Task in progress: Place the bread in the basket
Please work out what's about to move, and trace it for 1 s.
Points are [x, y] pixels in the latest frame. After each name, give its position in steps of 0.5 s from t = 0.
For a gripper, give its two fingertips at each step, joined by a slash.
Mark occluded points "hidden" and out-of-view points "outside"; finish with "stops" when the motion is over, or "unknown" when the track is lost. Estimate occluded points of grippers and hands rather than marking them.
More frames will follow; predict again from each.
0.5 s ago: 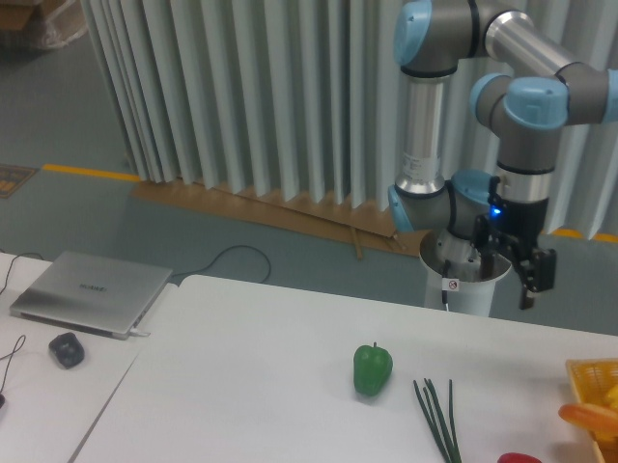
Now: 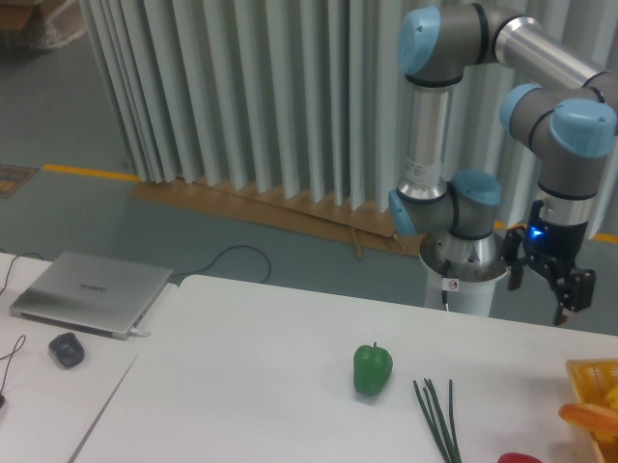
gripper: [584, 221]/[533, 196] [598, 221]/[545, 197] [605, 224]/[551, 200]

